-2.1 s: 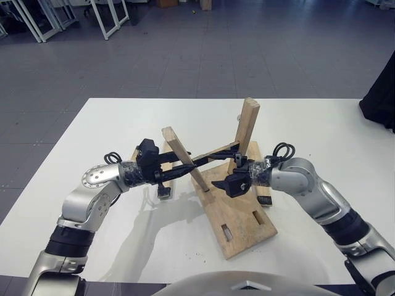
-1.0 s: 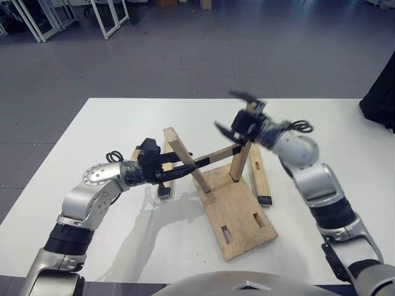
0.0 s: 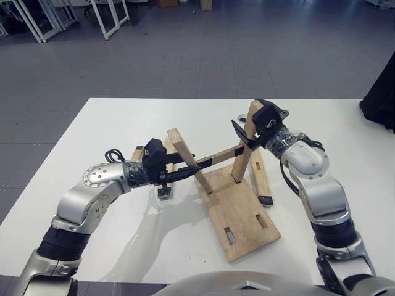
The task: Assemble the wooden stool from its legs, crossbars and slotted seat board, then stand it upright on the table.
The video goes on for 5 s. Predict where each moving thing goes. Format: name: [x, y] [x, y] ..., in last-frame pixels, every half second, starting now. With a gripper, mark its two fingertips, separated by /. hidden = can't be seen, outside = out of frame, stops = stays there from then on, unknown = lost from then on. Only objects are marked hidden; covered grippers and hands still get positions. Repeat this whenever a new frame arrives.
slotted wooden seat board: [235, 209] [241, 207] [243, 206] [245, 205] [244, 205] [240, 200] [217, 195] [183, 192] [169, 192] stops
wooden stool leg: [190, 161] [197, 159] [200, 158] [202, 158] [201, 158] [198, 152] [195, 144] [192, 136] [186, 131] [178, 128] [178, 128]
wooden stool leg: [247, 141] [253, 139] [255, 139] [256, 138] [256, 139] [254, 135] [237, 146] [211, 168] [203, 172] [207, 163] [207, 163]
short crossbar with black ends: [220, 157] [226, 155] [228, 154] [230, 154] [230, 154] [227, 149] [215, 147] [200, 150] [192, 150] [189, 147] [189, 147]
wooden stool leg: [260, 174] [264, 173] [266, 173] [268, 173] [267, 173] [267, 172] [266, 171] stops
wooden stool leg: [167, 168] [169, 167] [169, 167] [170, 166] [169, 166] [168, 166] [161, 163] [151, 157] [147, 154] stops
short crossbar with black ends: [134, 161] [135, 160] [136, 160] [137, 160] [137, 160] [135, 160] [131, 159] [127, 159] stops
left gripper: [195, 155]/[202, 168] [201, 152]/[209, 164] [203, 152]/[212, 164] [205, 152]/[214, 163] [205, 152]/[213, 163] [201, 147]/[209, 158] [191, 144]/[200, 156] [176, 146]/[187, 160] [162, 152]/[174, 168] [148, 163]/[160, 179] [120, 186]/[132, 203]
right gripper: [255, 99]/[231, 120] [263, 98]/[238, 119] [265, 97]/[240, 119] [267, 97]/[242, 119] [268, 97]/[242, 121] [260, 127]/[238, 147] [243, 158]/[228, 177] [227, 179]/[216, 200] [228, 173]/[217, 192] [243, 149]/[226, 165] [243, 146]/[227, 163]

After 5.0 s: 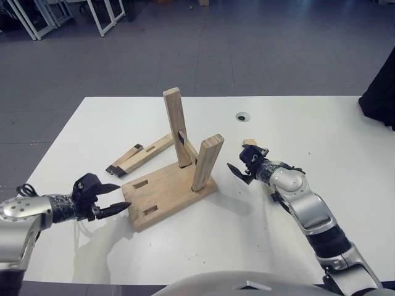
slotted wooden seat board: [169, 192] [184, 187] [196, 176] stops
wooden stool leg: [178, 128] [180, 123] [184, 115] stops
wooden stool leg: [207, 163] [225, 145] [234, 127] stops
short crossbar with black ends: [189, 147] [200, 139] [207, 126] stops
wooden stool leg: [147, 155] [147, 155] [147, 155] [147, 154] [150, 155] [157, 158] [160, 160] stops
short crossbar with black ends: [125, 159] [125, 159] [125, 159] [125, 159] [128, 160] [134, 165] [137, 166] [141, 166] [163, 160] [194, 149] [211, 148]
left gripper: [120, 186]/[132, 203] [154, 216]/[159, 237] [167, 184]/[174, 201] [127, 148]/[140, 156] [108, 155]/[124, 160] [120, 166]/[135, 170] [124, 171]/[140, 174] [129, 172]/[142, 175] [149, 167]/[159, 173] [177, 157]/[185, 167] [194, 154]/[202, 164]
right gripper: [243, 146]/[227, 163] [248, 144]/[231, 160] [270, 131]/[252, 147] [265, 130]/[247, 146] [256, 132]/[239, 149] [255, 133]/[238, 151] [254, 135]/[237, 152] [254, 135]/[236, 152] [245, 140]/[231, 150] [230, 145]/[223, 147] [223, 129]/[218, 132]

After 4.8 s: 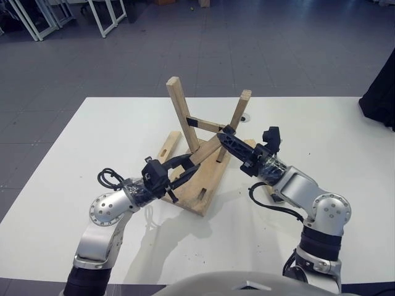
short crossbar with black ends: [209, 148] [214, 148] [227, 133] [254, 136] [270, 147] [276, 147] stops
left gripper: [193, 154]/[201, 165] [197, 154]/[205, 164] [190, 148]/[201, 162] [160, 139]/[177, 146] [142, 131]/[161, 133] [144, 133]/[164, 135] [149, 134]/[168, 137] [151, 136]/[170, 139] [151, 138]/[170, 141] [158, 137]/[176, 141] [163, 137]/[181, 141]
right gripper: [223, 130]/[217, 134] [222, 127]/[218, 130] [241, 114]/[233, 115] [264, 120]/[256, 121] [276, 132]/[267, 135] [283, 132]/[275, 134] [278, 136]/[270, 139] [276, 135]/[268, 138] [277, 149]/[265, 154] [279, 117]/[268, 121] [278, 95]/[268, 100]

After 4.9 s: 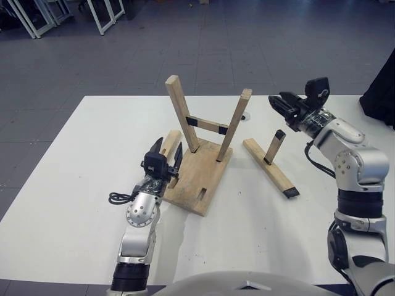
wooden stool leg: [271, 168] [270, 168] [268, 167] [268, 167] [268, 166] [265, 166] [265, 155] [238, 62] [198, 146] [196, 158] [178, 158]
short crossbar with black ends: [274, 147] [278, 148] [275, 147] [274, 147] [273, 147] [271, 147] [275, 138] [304, 57] [244, 135] [240, 146] [221, 142]
left gripper: [163, 137]/[181, 141] [165, 137]/[184, 142] [165, 139]/[183, 144] [163, 145]/[181, 150] [160, 150]/[179, 155] [159, 151]/[178, 155] [151, 147]/[170, 149] [177, 134]/[186, 141] [192, 147]/[199, 159] [193, 143]/[196, 151] [174, 130]/[176, 133]
right gripper: [279, 92]/[268, 96] [276, 106]/[265, 113] [273, 105]/[262, 110] [285, 131]/[273, 136] [292, 157]/[277, 164] [281, 170]/[267, 178] [280, 165]/[267, 170] [256, 112]/[239, 118] [226, 169]/[215, 184] [223, 178]/[214, 194] [221, 184]/[214, 200]

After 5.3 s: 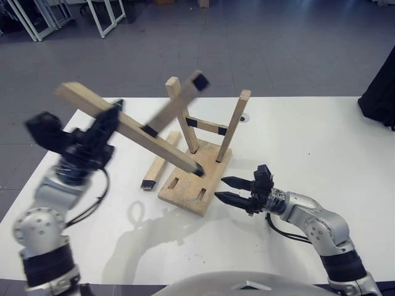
slotted wooden seat board: [197, 176] [197, 176] [197, 176] [209, 186] [210, 187] [209, 188] [209, 188] stops
wooden stool leg: [183, 115] [183, 115] [183, 115] [177, 130] [177, 131] [172, 134] [168, 136] stops
wooden stool leg: [235, 126] [235, 126] [235, 126] [235, 127] [235, 127] [229, 127] [224, 126] stops
short crossbar with black ends: [207, 125] [207, 125] [207, 125] [206, 134] [206, 135] [201, 136] [197, 136] [196, 136] stops
wooden stool leg: [130, 128] [120, 120] [135, 138] [147, 156] [174, 170] [179, 176] [180, 181] [181, 186] [181, 189] [179, 187] [179, 187]
short crossbar with black ends: [175, 104] [160, 111] [171, 126] [185, 146] [210, 167] [215, 176] [216, 180] [217, 183] stops
left gripper: [117, 102]/[123, 99] [117, 96]/[123, 101] [131, 113]/[138, 120] [146, 132]/[152, 141] [181, 148]/[187, 162] [188, 157]/[192, 173] [189, 164]/[193, 182] [190, 171]/[195, 189] [183, 167]/[190, 186] [143, 126]/[158, 140] [186, 152]/[198, 172]
right gripper: [221, 179]/[214, 193] [206, 181]/[199, 202] [199, 192]/[196, 215] [224, 201]/[227, 226] [225, 203]/[228, 228] [226, 205]/[229, 230] [227, 203]/[230, 228] [228, 201]/[230, 225] [229, 199]/[229, 223] [227, 199]/[226, 223] [227, 199]/[225, 222]

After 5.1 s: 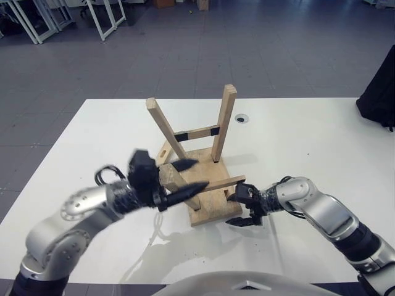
wooden stool leg: [161, 160] [161, 160] [161, 160] [161, 160] [161, 160] [161, 161] [156, 156] [158, 136] [180, 101] [201, 93] [215, 120]
left gripper: [199, 161]/[209, 183] [187, 129]/[198, 152] [189, 99]/[199, 128] [193, 103]/[202, 130] [154, 93]/[167, 109] [142, 157]/[159, 163] [143, 169]/[160, 172] [142, 153]/[158, 156] [154, 125]/[172, 134] [170, 120]/[186, 131] [188, 141]/[196, 152]
right gripper: [226, 199]/[225, 222] [226, 198]/[224, 221] [226, 197]/[224, 220] [226, 196]/[224, 219] [227, 196]/[225, 218] [230, 195]/[227, 217] [231, 193]/[228, 215] [240, 178]/[236, 198] [259, 148]/[251, 165] [260, 121]/[252, 134] [239, 105]/[237, 112]

